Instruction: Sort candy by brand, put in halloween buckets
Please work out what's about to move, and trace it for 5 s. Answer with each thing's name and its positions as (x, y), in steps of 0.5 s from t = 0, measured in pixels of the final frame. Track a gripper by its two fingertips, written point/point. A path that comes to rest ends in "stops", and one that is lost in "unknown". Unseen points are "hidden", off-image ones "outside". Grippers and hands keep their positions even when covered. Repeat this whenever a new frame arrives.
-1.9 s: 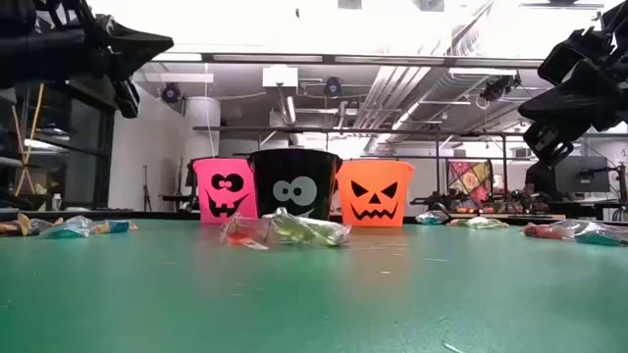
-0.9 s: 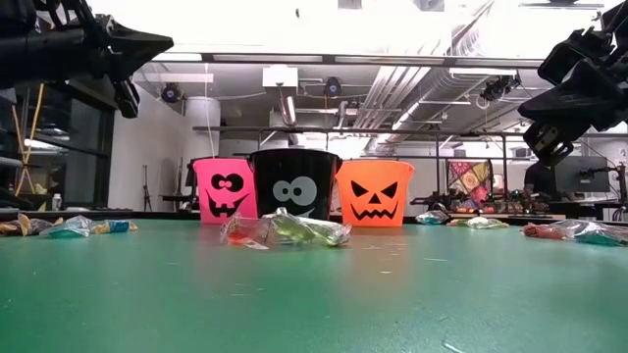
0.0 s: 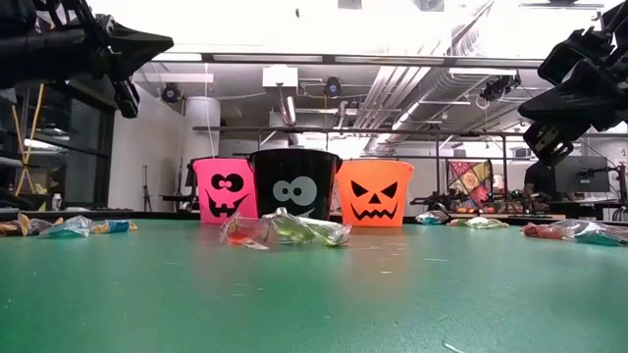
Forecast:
reddish-brown wrapped candy: (545, 232) (545, 232) (545, 232) (545, 232) (545, 232) (545, 232) (545, 232) (545, 232) (542, 232) (519, 181) (366, 103)
robot's right gripper: (524, 115)/(524, 115) (524, 115)/(524, 115) (524, 115)/(524, 115) (521, 108)/(521, 108) (492, 32)/(491, 35) (492, 134)/(509, 143) (551, 213)/(583, 209) (544, 230)/(571, 224) (542, 241)/(560, 236) (542, 193)/(544, 192) (351, 92)/(352, 94)

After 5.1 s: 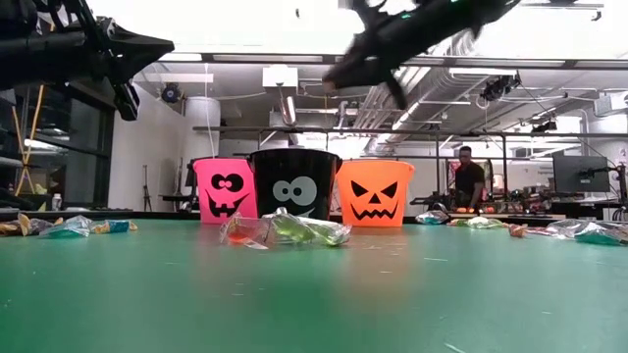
red-orange wrapped candy: (517, 230) (517, 230) (517, 230) (517, 230) (517, 230) (485, 203) (360, 122) hidden hidden hidden hidden
robot's right gripper: (324, 87)/(325, 88) (288, 134)/(299, 141) (368, 103)/(385, 112) (501, 184)/(537, 194) (502, 231)/(541, 237) (502, 226)/(506, 226) (342, 94)/(345, 98) (289, 136)/(299, 143) (345, 46)/(353, 78) outside outside

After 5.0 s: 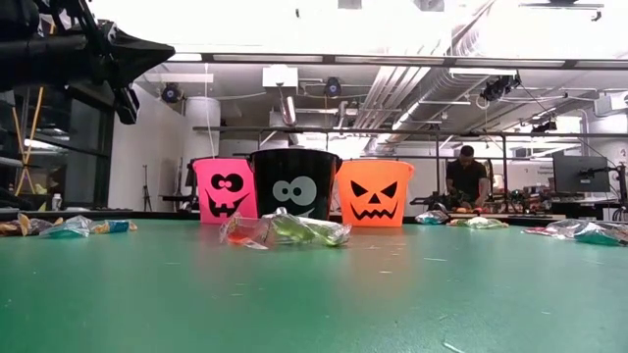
blue wrapped candy: hidden hidden hidden hidden hidden hidden hidden hidden (516, 84) (340, 114) hidden
robot's right gripper: outside outside outside outside outside outside outside outside (449, 103)/(450, 105) (307, 109)/(312, 115) (307, 106)/(326, 118)

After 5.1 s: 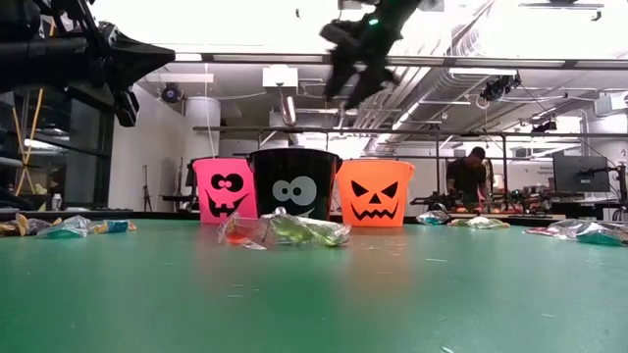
yellow-green wrapped candy: (490, 223) (490, 223) (490, 223) (490, 223) (492, 222) (493, 222) (471, 187) (366, 124) (327, 117) (309, 123) hidden
robot's right gripper: (328, 103)/(346, 111) (464, 161)/(494, 163) (472, 204)/(500, 206) (484, 211)/(505, 207) (483, 225)/(497, 221) (490, 231)/(499, 229) (502, 197)/(503, 197) (370, 126)/(371, 126) (309, 126)/(315, 132) (292, 89)/(305, 115) (299, 48)/(302, 89)

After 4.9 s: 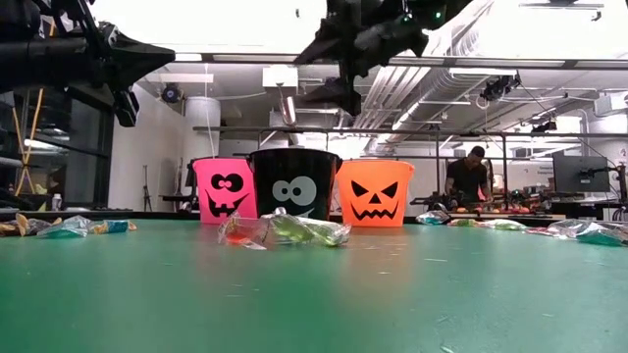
robot's left gripper: (177, 57)/(177, 57) (177, 57)/(177, 57) (177, 57)/(177, 57) (179, 56)/(179, 56) (203, 14)/outside (171, 81)/(169, 67) (185, 90)/(185, 79) (187, 76)/(187, 67) (180, 54)/(182, 45) (183, 51)/(185, 41) (185, 43)/(186, 32)
robot's right gripper: (295, 64)/(301, 99) (290, 42)/(291, 81) (340, 57)/(349, 103) (602, 122)/(556, 150) outside outside outside outside (342, 99)/(344, 101) (303, 123)/(306, 126) (281, 108)/(304, 128)

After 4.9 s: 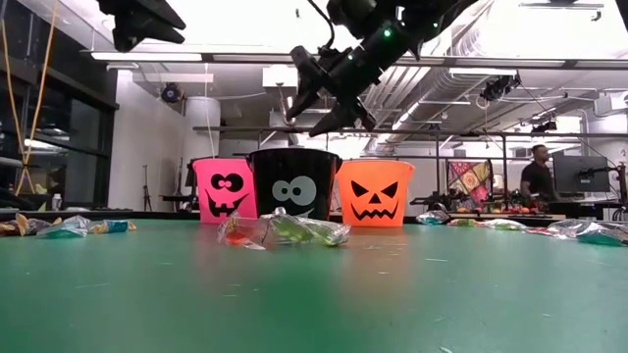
blue candy with yellow wrapper ends: (115, 227) (115, 227) (115, 227) (115, 227) (115, 227) (134, 186) (250, 119) hidden hidden hidden hidden
robot's left gripper: (184, 42)/(186, 31) (146, 119)/(148, 112) (121, 182)/(136, 177) (111, 214)/(129, 216) (113, 235)/(132, 239) (153, 186)/(155, 185) (282, 86)/(283, 85) (304, 127)/(310, 124) (225, 85)/(233, 70) outside outside
robot's right gripper: (287, 119)/(308, 135) (332, 83)/(352, 98) (449, 107)/(473, 117) (467, 115)/(494, 129) (465, 114)/(491, 128) (466, 115)/(491, 128) (456, 111)/(483, 126) (447, 106)/(475, 123) stops

